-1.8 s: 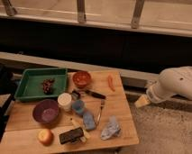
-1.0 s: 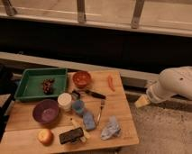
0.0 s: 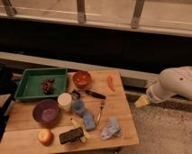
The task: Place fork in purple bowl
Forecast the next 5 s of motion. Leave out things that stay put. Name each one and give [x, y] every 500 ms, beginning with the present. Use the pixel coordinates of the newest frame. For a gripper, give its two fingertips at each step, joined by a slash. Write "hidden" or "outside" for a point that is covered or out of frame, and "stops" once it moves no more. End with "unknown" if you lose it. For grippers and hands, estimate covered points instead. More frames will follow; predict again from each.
robot's right gripper: [138, 105]/[155, 98] [137, 105]/[154, 98] [120, 106]/[135, 97] [103, 111]/[116, 100] [100, 112]/[113, 102] [95, 110]/[108, 100] [96, 109]/[109, 100] [96, 111]/[110, 104] [97, 111]/[111, 105] [101, 110]/[106, 107] [103, 109]/[104, 109]

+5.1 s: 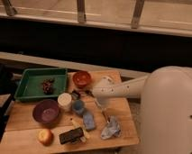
metal fork: [103, 111] [107, 111] [108, 103] [98, 104] [75, 103] [65, 102] [62, 103] [49, 109] [48, 110] [50, 110] [52, 113]
robot's right gripper: [103, 109]/[104, 108] [106, 107]/[107, 106] [107, 99]/[108, 99] [96, 100]/[97, 99] [76, 100]/[77, 99] [64, 100]/[65, 99] [63, 100]/[63, 99] [46, 107]/[46, 106] [46, 112]/[46, 111] [47, 113]/[50, 105] [46, 115]/[51, 102]

